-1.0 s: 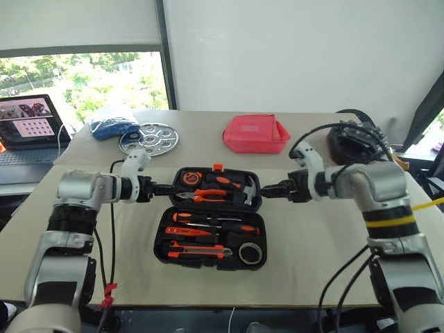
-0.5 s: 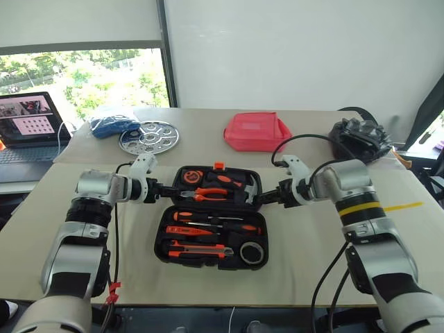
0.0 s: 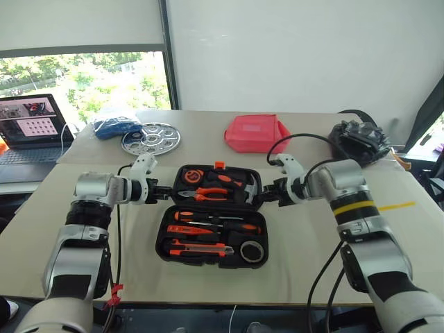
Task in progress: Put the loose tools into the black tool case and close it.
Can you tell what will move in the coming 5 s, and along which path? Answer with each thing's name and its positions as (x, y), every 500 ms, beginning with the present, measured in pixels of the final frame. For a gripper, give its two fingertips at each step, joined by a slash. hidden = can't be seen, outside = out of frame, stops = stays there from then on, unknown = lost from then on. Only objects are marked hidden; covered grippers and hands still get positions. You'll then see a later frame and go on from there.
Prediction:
black tool case: (212, 219) (222, 215) (223, 230) (224, 245) (225, 253) (225, 252) (229, 251) (225, 243) (221, 231) stops
left gripper: (178, 191)/(178, 194) (171, 195)/(172, 199) (160, 209)/(163, 222) (148, 222)/(155, 246) (143, 238)/(150, 261) (161, 260)/(161, 262) (169, 202)/(169, 204) (190, 213)/(190, 215) (183, 211)/(183, 213) (224, 214)/(224, 216) (226, 212)/(226, 214)
right gripper: (255, 197)/(255, 200) (271, 198)/(271, 202) (282, 208)/(282, 222) (292, 217)/(292, 242) (299, 245)/(299, 267) (277, 295)/(278, 298) (260, 292)/(261, 295) (255, 267)/(255, 270) (263, 246)/(263, 248) (251, 264)/(251, 266) (243, 253)/(243, 255)

